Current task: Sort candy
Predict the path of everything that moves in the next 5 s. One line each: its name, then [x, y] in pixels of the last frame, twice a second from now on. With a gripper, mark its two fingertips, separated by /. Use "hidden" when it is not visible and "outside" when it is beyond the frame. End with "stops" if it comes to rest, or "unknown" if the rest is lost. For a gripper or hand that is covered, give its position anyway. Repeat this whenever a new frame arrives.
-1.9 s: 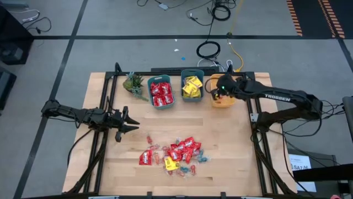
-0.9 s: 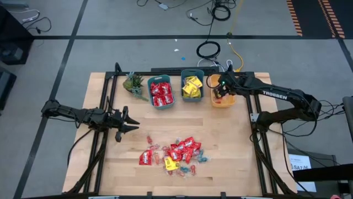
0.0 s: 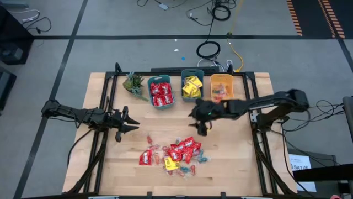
red Skittles packet: [175, 155] [175, 155] [175, 155] [174, 149] [178, 140] [175, 135] [171, 120] [166, 99] [162, 93] stops
robot's right gripper: [188, 125]/[188, 116] [174, 142]/[174, 135] [175, 149]/[175, 143] [175, 142]/[175, 142] [180, 132]/[180, 132] [179, 133]/[179, 133] [166, 114]/[166, 114] [159, 87]/[159, 87] [159, 86]/[162, 82] [157, 97]/[159, 93] [152, 124]/[153, 118]

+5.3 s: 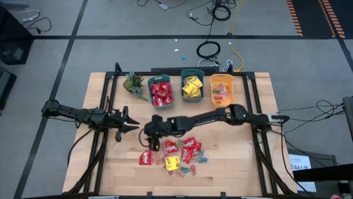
red wrapped candy: [149, 140] hidden hidden hidden hidden hidden [218, 95] hidden hidden [220, 95] [220, 95]
robot's left gripper: [140, 124]/[139, 128] [140, 124]/[139, 128] [140, 124]/[139, 128] [140, 124]/[139, 128] [140, 124]/[139, 128] [139, 124]/[138, 127] [140, 120]/[139, 127] [140, 116]/[138, 125] [138, 114]/[139, 123] [144, 114]/[145, 124] [145, 132]/[147, 142]
robot's right gripper: [145, 138]/[146, 131] [144, 141]/[147, 133] [152, 136]/[152, 136] [177, 111]/[178, 111] [213, 90]/[213, 89] [221, 86]/[223, 85] [216, 90]/[221, 88] [212, 99]/[216, 98] [206, 113]/[209, 109] [210, 121]/[210, 120] [217, 121]/[217, 121]

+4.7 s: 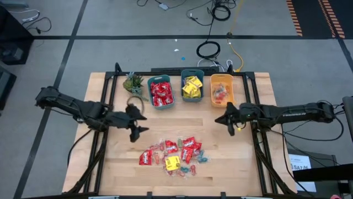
red Skittles packet: [146, 158] [146, 158] [146, 158] [146, 159] [152, 131] [158, 98] [162, 90] stops
robot's left gripper: [147, 119]/[149, 128] [147, 140]/[150, 149] [143, 150]/[145, 159] [142, 157]/[142, 159] [149, 130]/[149, 130] [161, 91]/[161, 92] [159, 84]/[161, 87] [159, 85]/[161, 88] [157, 120]/[159, 123] [155, 140]/[157, 144] [154, 146]/[155, 150]

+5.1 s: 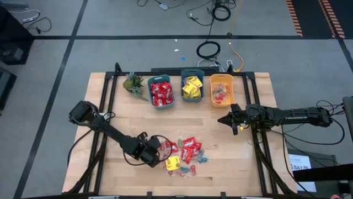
pink wrapped candy: hidden hidden hidden [217, 86] [221, 90] stops
robot's left gripper: [154, 148]/[155, 149] [159, 130]/[159, 131] [192, 87]/[192, 87] [219, 83]/[219, 84] [222, 84]/[223, 89] [215, 80]/[216, 85] [185, 92]/[188, 96] [165, 124]/[168, 127] [163, 139]/[165, 144] [162, 145]/[163, 147] [155, 137]/[155, 137]

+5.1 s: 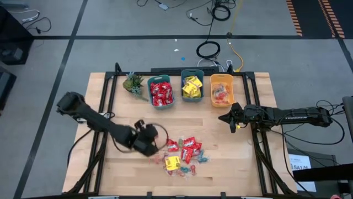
red wrapped candy: hidden [174, 95] [207, 86] [221, 89] [222, 92] stops
pink wrapped candy: [165, 156] [165, 156] [165, 156] [165, 156] [165, 156] [165, 156] [165, 156] [165, 156] [165, 156] [164, 158] [157, 154]
robot's left gripper: [156, 134]/[157, 134] [175, 94]/[175, 94] [207, 84]/[207, 84] [222, 89]/[222, 91] [221, 87]/[222, 91] [205, 86]/[207, 89] [175, 104]/[176, 106] [163, 139]/[165, 141] [161, 149]/[164, 154] [156, 159]/[159, 164] [153, 157]/[153, 157]

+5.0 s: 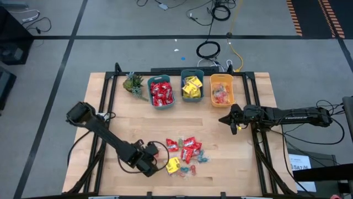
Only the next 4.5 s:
orange wrapped candy: hidden hidden hidden hidden hidden hidden hidden hidden [219, 76] [222, 83]
pink wrapped candy: [157, 154] [159, 145] hidden hidden hidden [160, 156] stops
robot's left gripper: [153, 157]/[153, 157] [155, 147]/[155, 148] [155, 146]/[156, 147] [147, 143]/[150, 145] [145, 145]/[150, 147] [147, 150]/[152, 152] [152, 141]/[152, 141] [173, 101]/[173, 101] [209, 75]/[209, 75] [223, 81]/[223, 82]

